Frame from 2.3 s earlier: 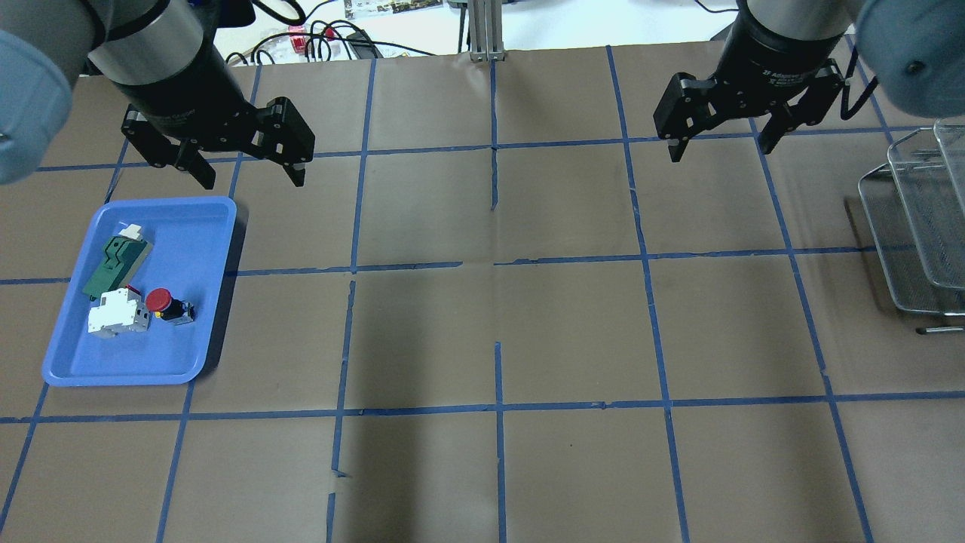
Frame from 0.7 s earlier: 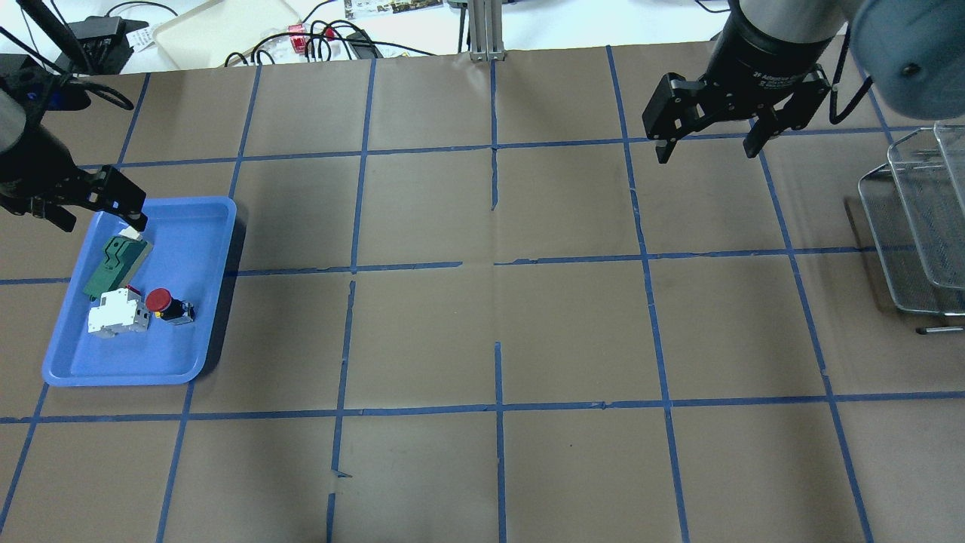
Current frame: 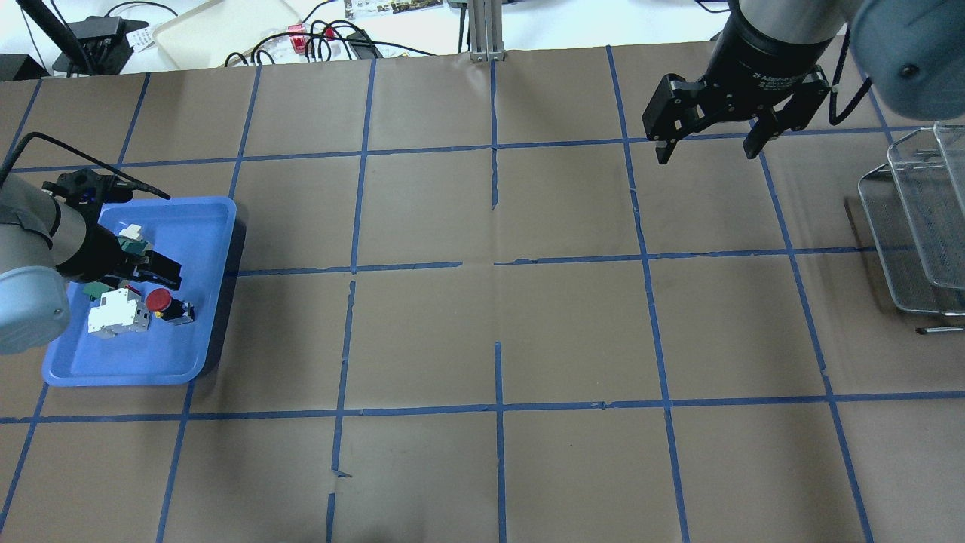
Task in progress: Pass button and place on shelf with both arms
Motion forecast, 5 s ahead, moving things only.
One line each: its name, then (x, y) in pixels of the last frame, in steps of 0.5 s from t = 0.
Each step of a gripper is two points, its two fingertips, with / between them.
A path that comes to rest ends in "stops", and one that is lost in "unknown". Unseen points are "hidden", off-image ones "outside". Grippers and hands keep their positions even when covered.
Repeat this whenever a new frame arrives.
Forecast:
red push button: (169, 306) (169, 306) (169, 306) (168, 305) (161, 294) (172, 262) (226, 196) (315, 165) (399, 153) (452, 151) (468, 158)
robot's left gripper: (118, 282)/(175, 284) (139, 293)/(191, 296) (135, 302)/(185, 303) (138, 300)/(180, 301) (147, 298)/(170, 299) (142, 260)/(165, 260) (210, 187)/(228, 185) (298, 159)/(311, 151) (390, 142)/(399, 130) (436, 149)/(444, 136) (453, 157)/(461, 144)
robot's right gripper: (665, 158)/(746, 152) (665, 158)/(746, 152) (665, 158)/(746, 152) (665, 158)/(746, 152) (665, 158)/(746, 152) (665, 158)/(746, 152) (672, 154)/(752, 147) (657, 134)/(727, 126) (587, 112)/(640, 101) (560, 143)/(601, 115) (542, 140)/(580, 113)

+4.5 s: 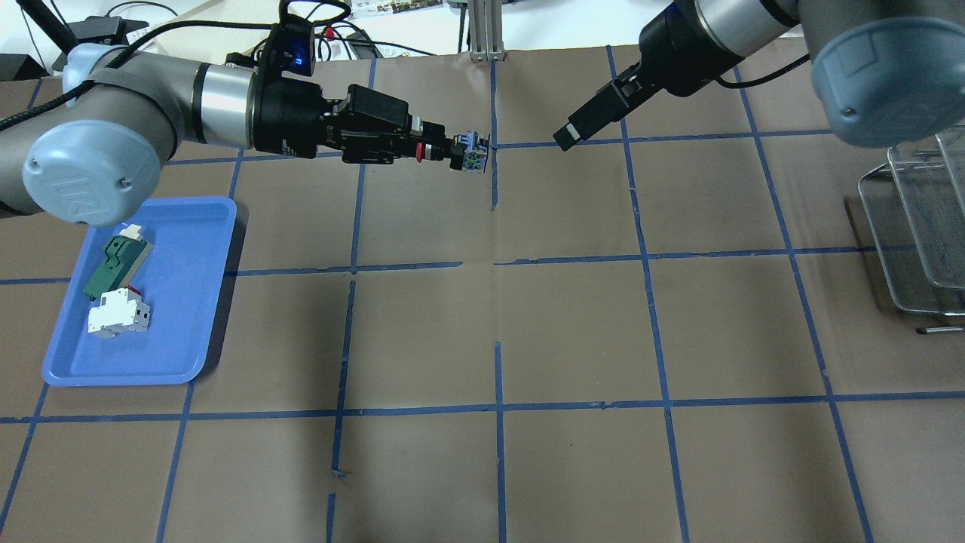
red push button: (452, 151) (468, 159) (478, 158) (482, 153) (482, 151) (482, 151) (482, 151) (482, 149) (487, 142) (577, 124) (781, 123)
robot's left gripper: (437, 150)/(444, 136) (453, 157)/(461, 144) (463, 157)/(469, 144) (468, 154)/(472, 139) (469, 153)/(472, 136) (468, 153)/(472, 136) (469, 154)/(472, 137) (468, 154)/(472, 137) (454, 162)/(462, 127) (428, 178)/(455, 137) (385, 170)/(443, 141)
robot's right gripper: (560, 143)/(601, 115) (542, 139)/(579, 113) (547, 165)/(566, 114) (523, 191)/(533, 127) (501, 194)/(510, 126) (498, 192)/(507, 128) (474, 191)/(487, 131) (474, 176)/(480, 154) (477, 171)/(482, 148) (549, 154)/(555, 133) (772, 141)/(777, 120)

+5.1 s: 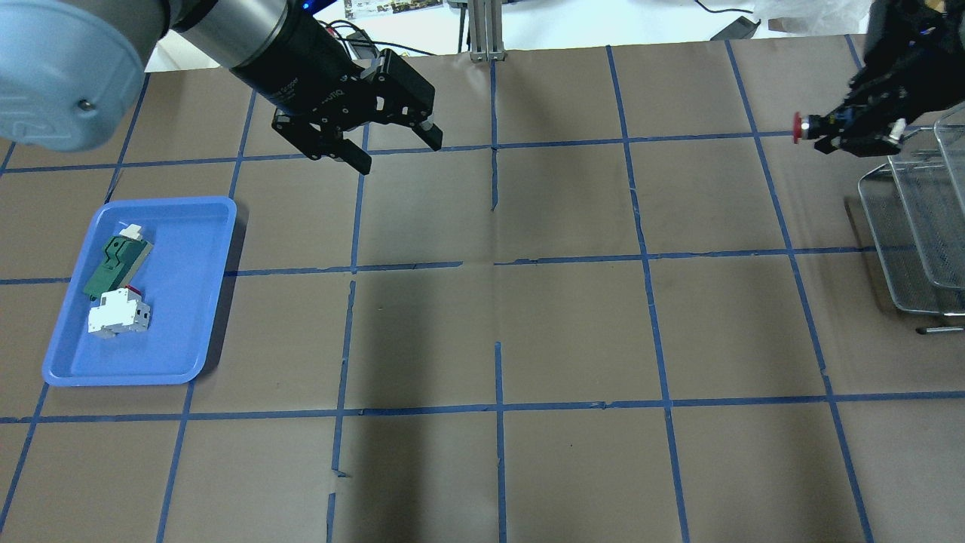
red push button: (822, 125) (962, 131) hidden hidden hidden hidden hidden hidden hidden hidden hidden
robot's left gripper: (372, 168)/(435, 144) (293, 167)/(370, 161) (240, 178)/(322, 177) (222, 207)/(305, 206) (221, 214)/(304, 214) (222, 211)/(305, 211) (214, 203)/(298, 203) (214, 204)/(298, 203) (224, 177)/(304, 177) stops
robot's right gripper: (812, 143)/(817, 122) outside outside outside outside (740, 157)/(784, 122) (683, 158)/(756, 133) (674, 157)/(753, 146) (677, 161)/(757, 154) (682, 161)/(762, 152) (680, 153)/(759, 142)

